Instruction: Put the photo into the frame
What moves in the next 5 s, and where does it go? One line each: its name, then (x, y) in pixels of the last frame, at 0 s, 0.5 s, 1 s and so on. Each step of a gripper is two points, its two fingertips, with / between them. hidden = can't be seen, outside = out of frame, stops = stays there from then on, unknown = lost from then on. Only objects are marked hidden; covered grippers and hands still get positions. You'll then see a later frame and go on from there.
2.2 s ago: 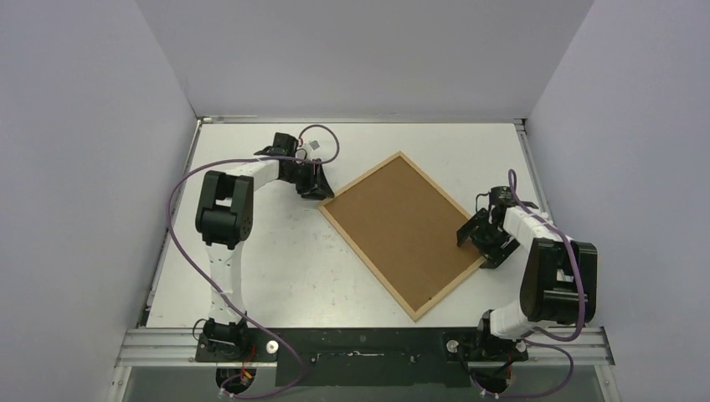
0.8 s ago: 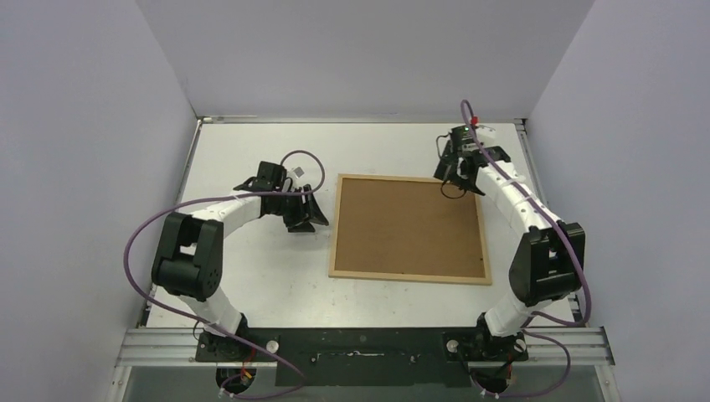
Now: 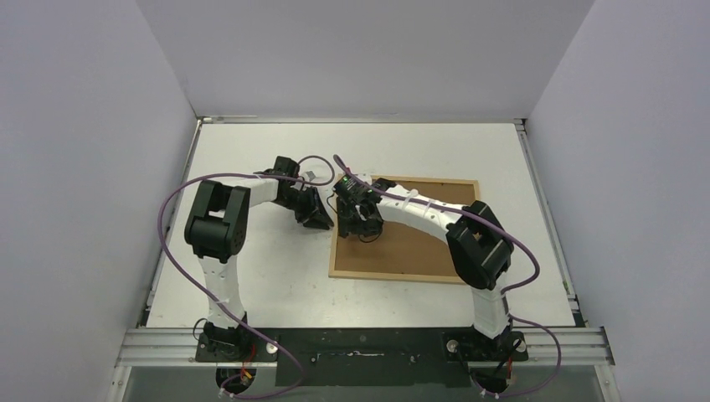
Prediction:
robot's right gripper: (344, 236)/(361, 235) (335, 242)/(352, 241) (338, 245)/(353, 244) (338, 243)/(352, 242) (338, 242)/(345, 241) (339, 242)/(345, 241) (338, 243)/(344, 242) (339, 243)/(343, 242) (341, 244)/(344, 244) (341, 245)/(345, 244) (347, 218)/(359, 217)

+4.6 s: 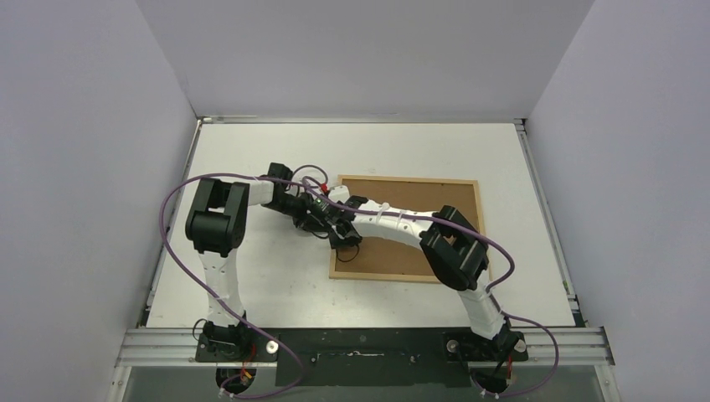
robot's right gripper: (341, 243)/(348, 242) (353, 199)/(366, 200) (345, 196)/(356, 196) (341, 197)/(351, 197) (339, 200)/(349, 200) stops

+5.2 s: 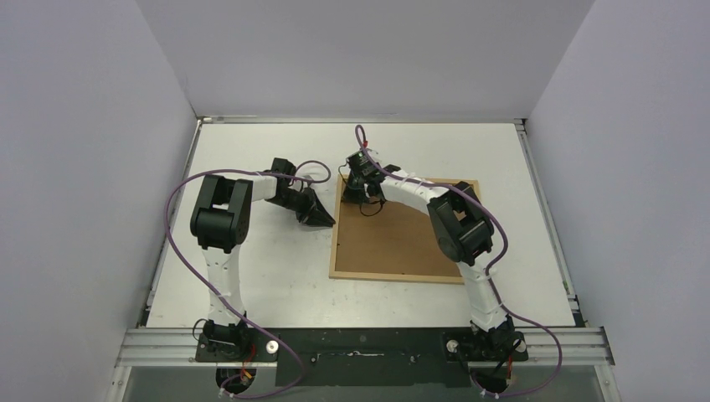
wooden picture frame with photo: (409, 228) (409, 228) (409, 228) (409, 228) (409, 228) (409, 228) (407, 227) (398, 224) (390, 221) stops
robot's left gripper: (333, 226)/(334, 225) (333, 225)/(334, 224) (333, 225)/(334, 224) (331, 225)/(333, 223) (322, 222)/(327, 215) (322, 222)/(330, 213) (329, 224)/(338, 215) (330, 213)/(338, 204) (319, 205)/(327, 195) stops
robot's right gripper: (345, 199)/(345, 199) (346, 198)/(346, 198) (345, 199)/(345, 199) (357, 196)/(359, 196) (436, 171)/(453, 179) (481, 225)/(504, 241) (465, 229)/(485, 247) (455, 229)/(475, 246) (441, 237)/(461, 249) (452, 236)/(475, 247) (462, 224)/(474, 232)

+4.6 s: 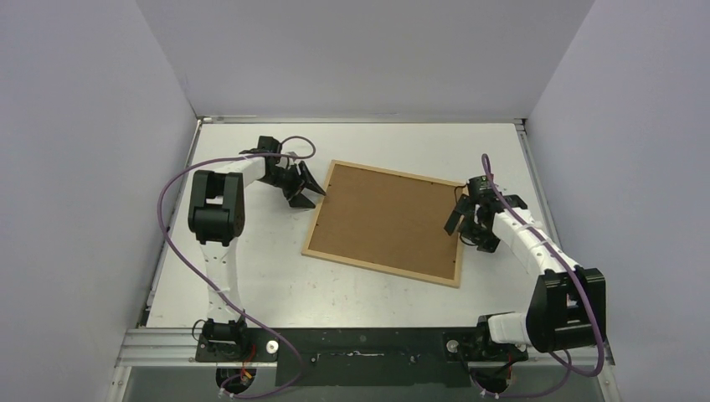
robot's right gripper: (453, 234)/(477, 247) (464, 214)/(475, 221) (464, 213)/(475, 218) (462, 218)/(473, 223) (462, 219)/(473, 223) (460, 220)/(471, 223) (459, 218)/(474, 223) (470, 210)/(486, 217) (464, 221)/(479, 227) (461, 221)/(473, 225) (466, 207)/(482, 216)

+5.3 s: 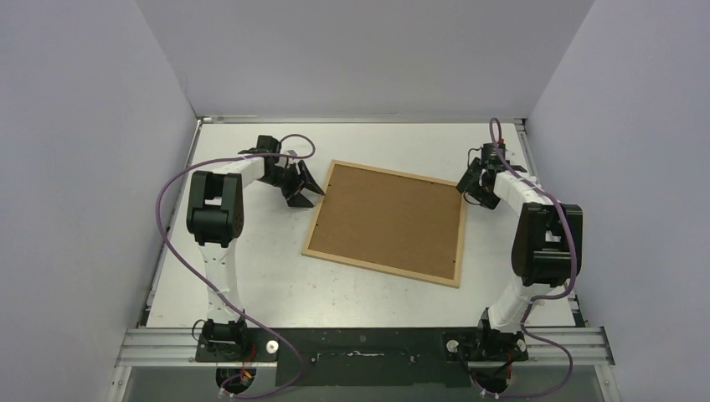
wooden picture frame with photo: (389, 221) (389, 221) (389, 221) (389, 221) (389, 221) (389, 221) (389, 221) (385, 214) (373, 199) (376, 200) (378, 204)
robot's left gripper: (314, 204)/(323, 194) (313, 204)/(322, 195) (284, 202)/(300, 193) (248, 200)/(276, 186) (239, 197)/(265, 180) (242, 204)/(268, 186) (242, 207)/(268, 189) (242, 209)/(268, 191) (260, 219)/(280, 197) (300, 208)/(313, 188) (315, 195)/(316, 192)
robot's right gripper: (464, 192)/(480, 202) (447, 172)/(464, 180) (418, 177)/(435, 176) (383, 246)/(392, 231) (378, 274)/(383, 257) (378, 271)/(382, 257) (378, 272)/(380, 265) (374, 266)/(375, 262) (340, 223)/(343, 220) stops

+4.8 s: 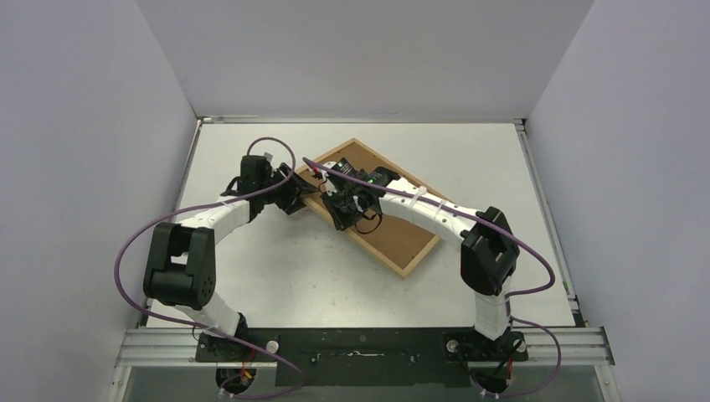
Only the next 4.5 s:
wooden picture frame with photo: (376, 203) (380, 207) (382, 202) (379, 200) (378, 200) (375, 196) (398, 174) (407, 167) (406, 171) (404, 176)
robot's left gripper: (311, 200)/(317, 190) (318, 191)/(319, 188) (317, 184)/(319, 181) (316, 185)/(317, 181) (314, 184)/(316, 181) (308, 186)/(314, 171) (273, 151)/(283, 125) (271, 172)/(283, 147) (275, 183)/(290, 161) (273, 172)/(290, 152)
robot's right gripper: (337, 227)/(340, 225) (332, 225)/(347, 215) (335, 225)/(346, 208) (344, 218)/(350, 203) (345, 218)/(348, 210) (348, 208)/(350, 204) (369, 161)/(373, 158) (381, 143)/(386, 141) (381, 136)/(387, 135) (404, 136)/(409, 137)

